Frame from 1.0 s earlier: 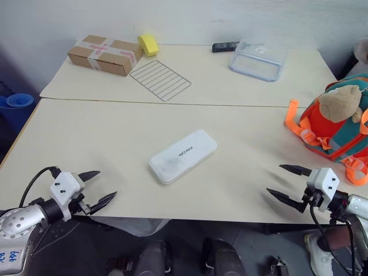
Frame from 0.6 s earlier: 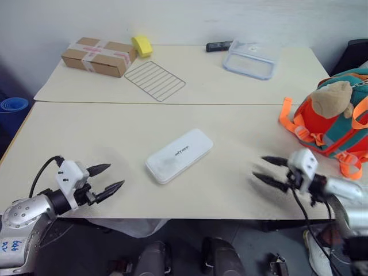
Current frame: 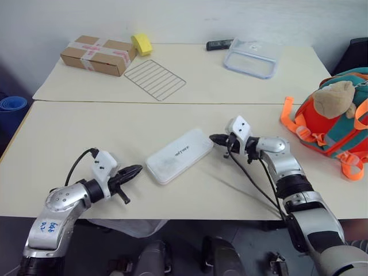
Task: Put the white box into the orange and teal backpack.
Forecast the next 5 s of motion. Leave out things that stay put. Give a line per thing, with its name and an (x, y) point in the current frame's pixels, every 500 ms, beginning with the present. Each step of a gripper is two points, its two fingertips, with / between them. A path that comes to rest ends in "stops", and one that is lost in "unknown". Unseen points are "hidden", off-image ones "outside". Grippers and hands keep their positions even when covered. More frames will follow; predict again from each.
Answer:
white box: (179, 156) (187, 168) (194, 171) (191, 170) (187, 169) (184, 167) (181, 163) (174, 150) (151, 122) (150, 99) (194, 125)
orange and teal backpack: (341, 115) (341, 115) (343, 118) (343, 118) (343, 118) (343, 118) (343, 118) (328, 105) (284, 122) (249, 137) (250, 136)
beige plush keychain: (334, 99) (334, 99) (336, 101) (338, 102) (340, 103) (338, 102) (336, 100) (302, 71) (256, 111) (219, 147) (228, 147)
left gripper: (142, 166)/(143, 168) (151, 166)/(151, 168) (138, 174)/(143, 171) (155, 171)/(160, 168) (172, 169)/(177, 164) (167, 170)/(171, 167) (162, 170)/(166, 166) (156, 159)/(159, 155) (133, 136)/(135, 131) (130, 117)/(132, 111) (178, 134)/(183, 133)
right gripper: (210, 136)/(209, 138) (225, 168)/(224, 171) (243, 173)/(242, 175) (233, 170)/(233, 172) (224, 168)/(223, 170) (291, 171)/(280, 179) (339, 138)/(331, 140) (308, 99)/(286, 105) (277, 124)/(259, 140) (252, 145)/(236, 169) (250, 144)/(235, 167)

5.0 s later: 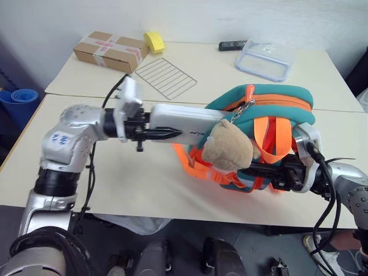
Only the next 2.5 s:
orange and teal backpack: (250, 136) (248, 131) (247, 126) stops
beige plush keychain: (228, 147) (227, 142) (228, 136) (228, 130) (216, 119) (176, 120)
left gripper: (178, 134)/(183, 133) (199, 129)/(203, 138) (209, 124)/(212, 145) (219, 120)/(222, 152) (202, 115)/(205, 127) (165, 118)/(166, 124)
right gripper: (250, 144)/(235, 167) (247, 140)/(231, 160) (243, 137)/(228, 153) (240, 133)/(225, 146) (241, 130)/(225, 142) (247, 130)/(232, 143)

